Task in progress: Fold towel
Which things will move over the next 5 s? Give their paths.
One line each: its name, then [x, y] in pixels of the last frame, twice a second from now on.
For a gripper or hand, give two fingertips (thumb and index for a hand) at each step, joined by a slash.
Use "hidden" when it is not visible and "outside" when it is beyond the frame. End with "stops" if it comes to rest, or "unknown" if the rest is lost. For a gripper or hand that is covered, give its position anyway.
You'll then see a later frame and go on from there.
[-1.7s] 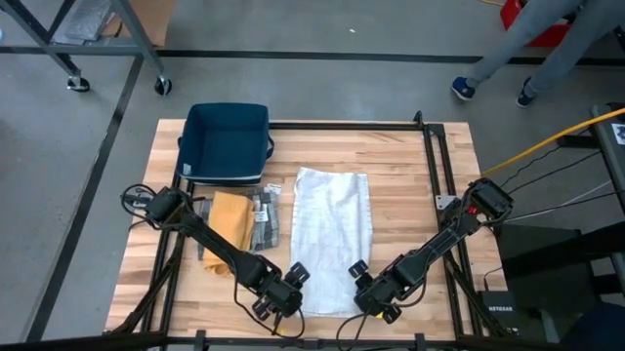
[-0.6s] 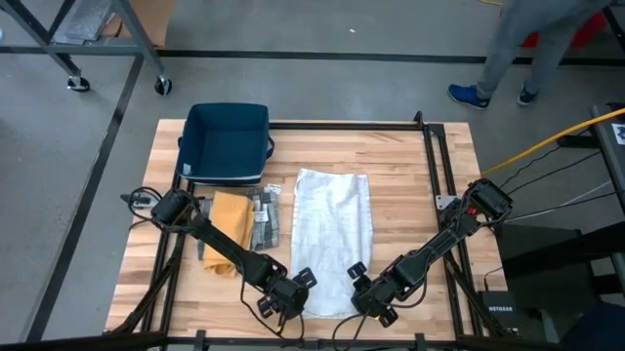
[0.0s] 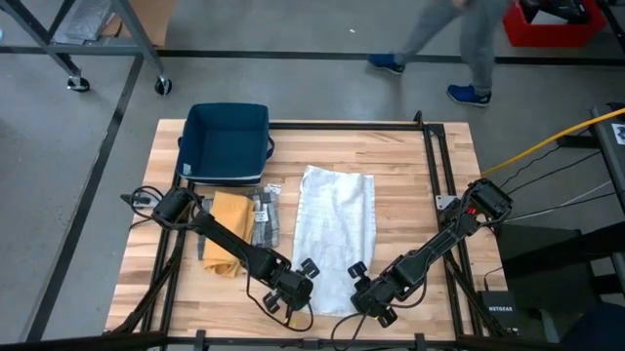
white checked towel: [334, 241] [333, 248] [331, 255] [331, 259] [335, 247] [341, 232] [345, 217] [346, 207] [346, 202] [348, 197] [352, 190]
passerby's hand: [455, 5]/[459, 10] [344, 22]/[344, 28] [233, 40]/[229, 46] [145, 54]/[138, 60] outside outside outside outside outside outside outside
robot's left gripper: [306, 290]/[302, 293] [300, 293]/[300, 294] [284, 314]/[284, 314] [295, 292]/[295, 292] [299, 267]/[299, 267] [310, 232]/[310, 232] [315, 213]/[315, 213] [315, 204]/[315, 204] [320, 203]/[320, 203] [319, 186]/[319, 186] [319, 181]/[319, 181]
robot's right gripper: [359, 305]/[355, 297] [354, 305]/[354, 304] [338, 323]/[338, 323] [329, 313]/[329, 312] [342, 286]/[342, 286] [369, 252]/[369, 252] [371, 220]/[371, 220] [371, 206]/[371, 206] [381, 199]/[381, 199] [384, 186]/[384, 186] [382, 172]/[382, 172]

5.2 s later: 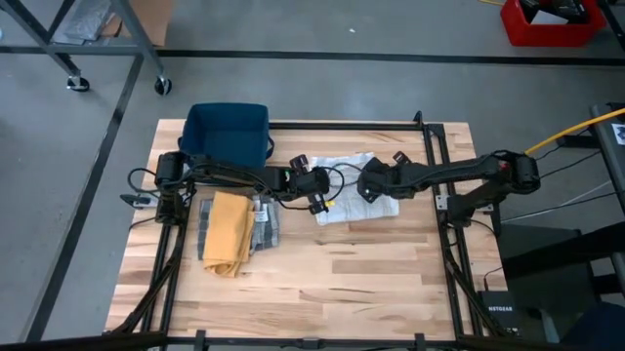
white checked towel: [353, 188] [353, 182] [353, 180] [352, 179] [352, 179] [351, 180] [348, 186] [342, 196] [337, 201] [334, 202] [331, 204]
robot's left gripper: [320, 179]/[320, 179] [315, 164]/[316, 164] [309, 164]/[312, 169] [303, 186]/[305, 191] [299, 197]/[300, 202] [334, 190]/[334, 191] [325, 209]/[325, 209] [323, 222]/[323, 222] [313, 228]/[313, 228] [313, 212]/[313, 212] [295, 228]/[295, 228]
robot's right gripper: [379, 170]/[379, 170] [375, 159]/[375, 159] [381, 168]/[386, 163] [379, 183]/[385, 177] [377, 186]/[382, 179] [367, 189]/[372, 182] [367, 181]/[374, 174] [364, 188]/[370, 181] [387, 174]/[394, 168] [377, 182]/[384, 177] [359, 222]/[364, 215]

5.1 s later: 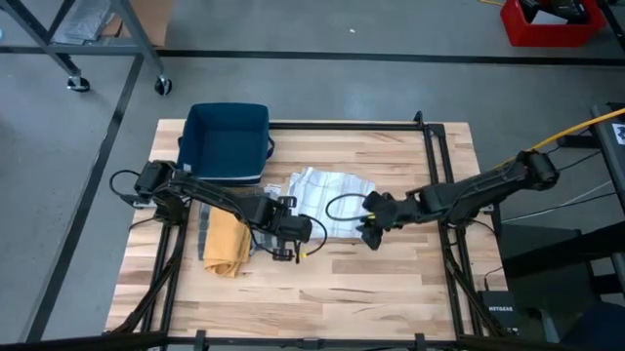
white checked towel: [331, 204] [331, 204] [331, 204] [331, 204] [331, 205] [333, 220] [336, 232] [339, 238] stops
robot's left gripper: [295, 230]/[295, 230] [312, 227]/[312, 227] [311, 230]/[311, 230] [298, 223]/[298, 223] [291, 216]/[291, 216] [291, 239]/[291, 239] [326, 279]/[326, 279] [336, 265]/[336, 265] [314, 251]/[313, 252] [285, 233]/[285, 233] [237, 211]/[237, 211]
robot's right gripper: [356, 228]/[361, 220] [353, 217]/[359, 210] [353, 202]/[360, 195] [351, 210]/[358, 203] [341, 216]/[347, 210] [345, 228]/[349, 221] [352, 249]/[354, 241] [355, 264]/[358, 255] [343, 255]/[347, 246] [326, 254]/[330, 244] [301, 247]/[305, 238]

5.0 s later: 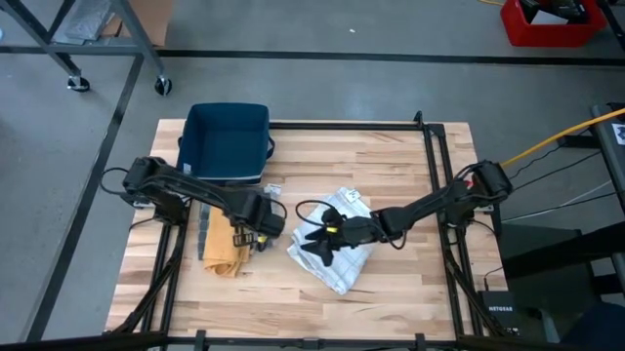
orange towel: [228, 233] [229, 234] [238, 239] [264, 249] stops
gray plaid towel: [239, 223] [239, 223] [245, 227] [266, 237] stops
robot's left gripper: [237, 211]/[237, 211] [219, 212]/[219, 212] [241, 236]/[241, 236] [272, 249]/[272, 249] [257, 233]/[257, 233] [226, 229]/[231, 234] [227, 243]/[236, 245] [226, 242]/[236, 243] [226, 242]/[236, 243] [230, 244]/[239, 245] [230, 244]/[240, 246]
robot's right gripper: [301, 247]/[305, 238] [295, 241]/[300, 232] [296, 242]/[301, 233] [296, 246]/[301, 235] [293, 225]/[299, 217] [297, 222]/[304, 216] [300, 219]/[308, 213] [293, 224]/[302, 220] [299, 212]/[310, 207] [295, 220]/[304, 214] [289, 223]/[298, 218]

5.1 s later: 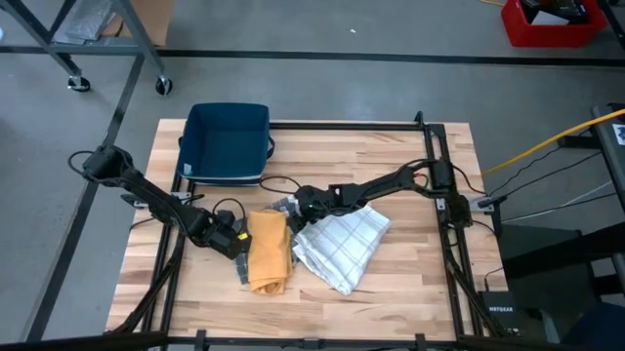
orange towel: [269, 252] [264, 252] [259, 249] [256, 243] [255, 239] [263, 243] [268, 241] [276, 238] [289, 245] [303, 254] [317, 257]
gray plaid towel: [270, 239] [266, 240] [262, 238] [260, 233] [260, 229] [264, 233] [265, 230] [271, 230] [282, 239] [296, 245] [311, 248]
robot's left gripper: [231, 244]/[241, 245] [237, 242]/[240, 243] [237, 241]/[238, 241] [234, 236]/[235, 236] [238, 230]/[238, 230] [247, 238]/[247, 238] [249, 237]/[249, 237] [256, 231]/[256, 231] [270, 240]/[270, 240] [285, 246]/[285, 246] [297, 251]/[297, 251]
robot's right gripper: [287, 224]/[296, 219] [279, 226]/[284, 223] [269, 221]/[270, 220] [260, 217]/[260, 216] [255, 212]/[256, 211] [255, 217]/[256, 217] [245, 214]/[246, 214] [246, 214]/[246, 214] [260, 224]/[261, 224] [282, 229]/[283, 228] [300, 230]/[300, 230]

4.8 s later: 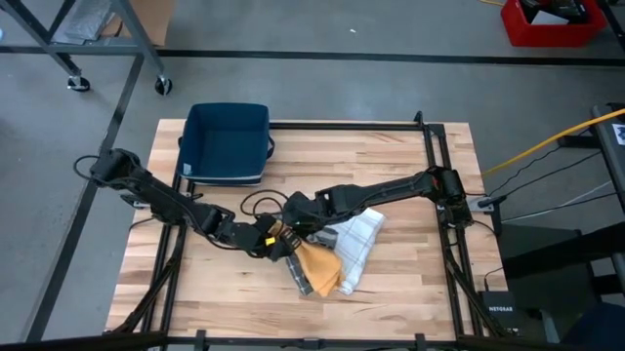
orange towel: [311, 259] [325, 253] [335, 253] [335, 249] stops
gray plaid towel: [305, 250] [319, 245] [330, 244] [330, 241] stops
robot's left gripper: [292, 251]/[292, 251] [308, 248]/[308, 248] [319, 250]/[319, 250] [318, 247]/[319, 248] [312, 250]/[316, 254] [297, 270]/[301, 275] [298, 287]/[299, 290] [318, 240]/[319, 241] [319, 232]/[319, 232] stops
robot's right gripper: [294, 231]/[294, 230] [311, 224]/[312, 224] [323, 221]/[324, 220] [323, 217]/[324, 216] [329, 223]/[333, 216] [339, 219]/[344, 208] [347, 220]/[351, 209] [341, 239]/[344, 226] [333, 244]/[338, 233] [335, 252]/[342, 243] [335, 246]/[342, 238]

